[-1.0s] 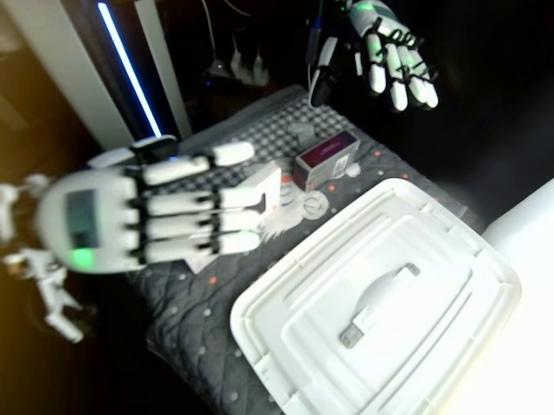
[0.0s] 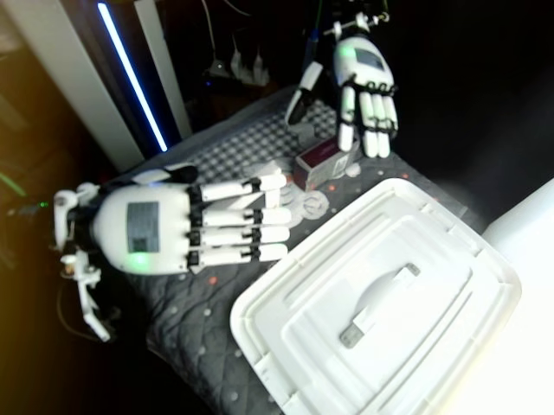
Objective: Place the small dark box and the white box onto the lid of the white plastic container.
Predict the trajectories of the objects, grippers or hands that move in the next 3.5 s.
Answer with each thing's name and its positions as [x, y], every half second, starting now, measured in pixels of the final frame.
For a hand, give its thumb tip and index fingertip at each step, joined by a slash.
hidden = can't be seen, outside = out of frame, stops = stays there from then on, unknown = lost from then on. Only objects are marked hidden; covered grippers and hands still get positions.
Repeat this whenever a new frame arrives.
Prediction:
small dark maroon box: [327, 161] [325, 159] [322, 157] [322, 156] [341, 161] [363, 182] [391, 194] [403, 211]
white box with dark rectangle: [232, 217] [231, 217] [231, 218] [230, 213] [236, 210] [252, 250] [289, 291] [303, 307]
left robot hand: [196, 171]/[287, 181] [198, 189]/[272, 196] [201, 206]/[258, 212] [201, 210]/[252, 215] [197, 212]/[245, 220] [212, 238]/[264, 251] [264, 255]/[329, 267] [293, 251]/[400, 279]
right robot hand: [291, 124]/[345, 150] [298, 131]/[336, 156] [305, 138]/[327, 163] [309, 140]/[326, 165] [329, 139]/[354, 164] [350, 163]/[393, 175] [375, 180]/[428, 190] [363, 188]/[470, 224]

